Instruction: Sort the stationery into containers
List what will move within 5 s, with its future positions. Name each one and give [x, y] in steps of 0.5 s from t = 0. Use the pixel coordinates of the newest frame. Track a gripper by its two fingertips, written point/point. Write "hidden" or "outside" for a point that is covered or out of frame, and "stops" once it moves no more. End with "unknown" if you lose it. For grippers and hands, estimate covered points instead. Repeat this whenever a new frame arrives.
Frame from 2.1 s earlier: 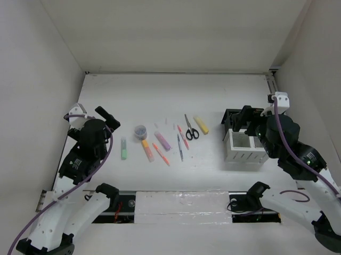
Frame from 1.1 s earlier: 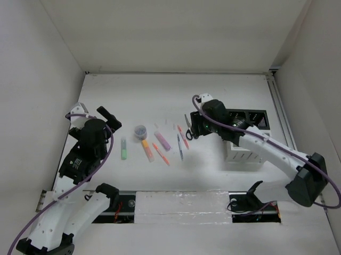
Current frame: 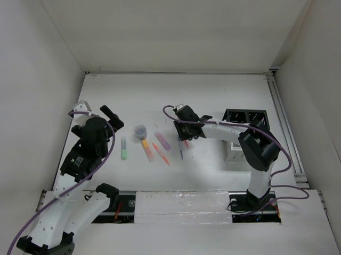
pink-red pen: [183, 137] [183, 137] [183, 137] [188, 129] [197, 117] [204, 116] [205, 120] [206, 122] stops
robot's left gripper: [97, 128]/[116, 115] [97, 127]/[116, 115] [97, 127]/[116, 115] [98, 127]/[117, 115] [124, 115]/[142, 104] [149, 110]/[159, 103] [155, 115]/[163, 110] [153, 124]/[160, 120] [153, 126]/[158, 123] stops
robot's right gripper: [180, 137]/[185, 135] [181, 138]/[185, 136] [183, 137]/[184, 137] [185, 135]/[186, 135] [196, 116]/[197, 115] [204, 117]/[205, 117] [205, 120]/[206, 120] [205, 122]/[206, 122] stops

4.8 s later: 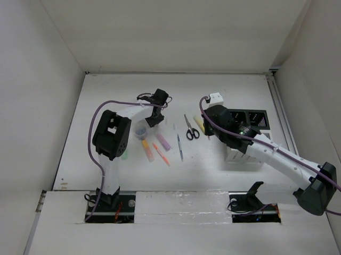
pink-red pen: [206, 124] [206, 124] [206, 124] [207, 124] [208, 124] [199, 128] [187, 131] [172, 136] [165, 138] [165, 135] [164, 131]
clear pinkish pen cap: [156, 125] [156, 125] [156, 125] [156, 125] [157, 126] hidden hidden hidden [158, 106] stops
robot's left gripper: [154, 125]/[157, 123] [154, 125]/[157, 123] [154, 125]/[157, 123] [155, 125]/[157, 124] [156, 125]/[157, 125] [159, 127]/[160, 126] [152, 95]/[153, 95] [153, 103]/[154, 103] stops
robot's right gripper: [205, 124]/[206, 123] [205, 125]/[206, 125] [206, 125]/[207, 124] [206, 124]/[207, 124] [208, 124]/[209, 124] [206, 128]/[207, 127] [188, 132]/[189, 132] [171, 137]/[171, 137] [164, 139]/[164, 138] [164, 137]/[164, 136] [164, 133]/[165, 133]

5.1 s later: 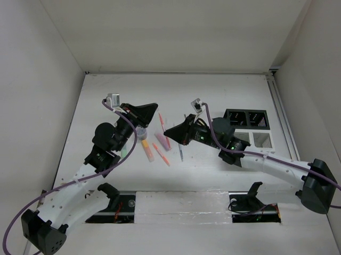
pink-red pen: [164, 131] [163, 129] [162, 128] [164, 128] [165, 129] [167, 130] [169, 130] [170, 130] [174, 104] [192, 93] [225, 91]
clear pinkish pen cap: [157, 105] [158, 106] [158, 106] [160, 108] [161, 108] [162, 109] [165, 110] [166, 110] [175, 83] [194, 76] [228, 76]
robot's left gripper: [155, 103]/[156, 103] [156, 104]/[157, 104] [157, 104]/[157, 104] [158, 106]/[158, 106] [159, 107]/[160, 107] [162, 108]/[162, 109] [165, 109]/[165, 110] [165, 110]/[166, 110] [171, 124]/[172, 125] [159, 118]/[170, 119] [130, 116]/[148, 108]
robot's right gripper: [164, 132]/[164, 132] [163, 130]/[164, 130] [162, 129]/[162, 128] [163, 128]/[164, 128] [165, 127]/[165, 127] [166, 128]/[167, 128] [170, 128]/[170, 128] [169, 128]/[170, 128] [171, 105]/[172, 105] [186, 93]/[186, 93] [227, 93]/[228, 93]

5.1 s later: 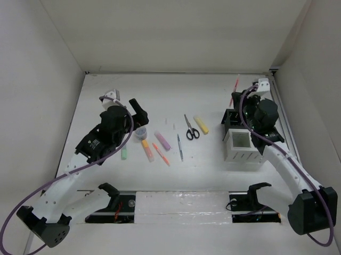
pink-red pen: [234, 91] [262, 98] [263, 108] [263, 114] [261, 117] hidden hidden hidden hidden [259, 118] [259, 118]
clear pinkish pen cap: [238, 76] [271, 85] [272, 96] [271, 104] [269, 108] hidden hidden hidden hidden [264, 112] [264, 112]
robot's left gripper: [126, 120]/[146, 113] [123, 125]/[144, 121] [125, 125]/[146, 122] [125, 125]/[146, 122] [125, 125]/[146, 122] [125, 125]/[146, 122] [125, 125]/[146, 122] [123, 127]/[143, 121] [117, 125]/[138, 116] [118, 119]/[139, 110] [117, 120]/[138, 112]
robot's right gripper: [233, 92]/[235, 92] [262, 98]/[263, 98] [261, 112]/[262, 113] [261, 114]/[262, 115] [260, 119]/[261, 119] [257, 116]/[263, 120] [252, 106]/[264, 113] [213, 99]/[231, 97] [177, 135]/[188, 130] [177, 144]/[185, 141] [177, 147]/[182, 145]

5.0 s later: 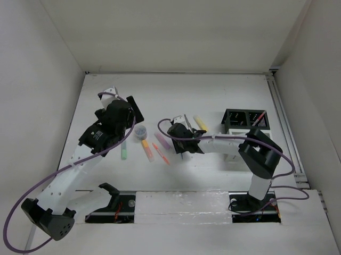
blue pen: [180, 147] [180, 146] [187, 137] [209, 129] [210, 134] [210, 135] [210, 136] [207, 137] [186, 139] [165, 134] [160, 128]
clear pen cap: [166, 121] [166, 121] [166, 121] [166, 121] [166, 121] [166, 121] [166, 121] [166, 121] hidden [152, 98] [153, 99]
robot's left gripper: [117, 120]/[138, 112] [117, 120]/[138, 112] [130, 117]/[150, 110] [154, 114]/[172, 111] [158, 122]/[171, 121] [161, 121]/[168, 120] [163, 121]/[166, 121] [165, 121]/[165, 121] [155, 89]/[156, 89] [153, 100]/[154, 100] [153, 99]/[154, 99]
robot's right gripper: [177, 148]/[183, 145] [178, 145]/[179, 145] [185, 137]/[185, 137] [208, 127]/[208, 127] [210, 132]/[210, 132] [209, 133]/[209, 133] [209, 134]/[210, 134] [209, 134]/[209, 134] [186, 139]/[186, 139] [163, 131]/[163, 131] [160, 127]/[160, 127]

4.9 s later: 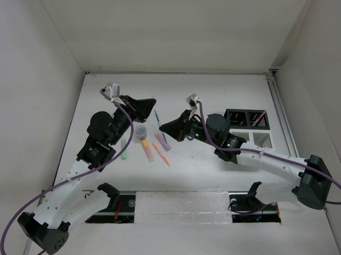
blue pen: [160, 128] [161, 125] [161, 125] [162, 124] [163, 121] [163, 119] [164, 115] [166, 113] [168, 86] [194, 93] [236, 95]
clear pen cap: [153, 99] [153, 100] [154, 100] [154, 100] [155, 99] [156, 98] [158, 94] [158, 93] [167, 63] [194, 75] [240, 80]
robot's left gripper: [153, 99]/[154, 99] [153, 100]/[154, 100] [153, 99]/[154, 99] [154, 100]/[155, 100] [156, 100]/[156, 100] [156, 99]/[157, 99] [159, 95]/[159, 95] [158, 93]/[159, 93] [167, 109]/[167, 109] [147, 104]/[160, 104] [125, 124]/[146, 121]
robot's right gripper: [160, 127]/[160, 127] [161, 125]/[161, 125] [161, 125]/[161, 125] [161, 124]/[161, 124] [161, 121]/[161, 120] [160, 116]/[160, 116] [163, 111]/[163, 111] [165, 108]/[165, 108] [168, 82]/[168, 82] [181, 86]/[182, 86] [240, 92]/[240, 92]

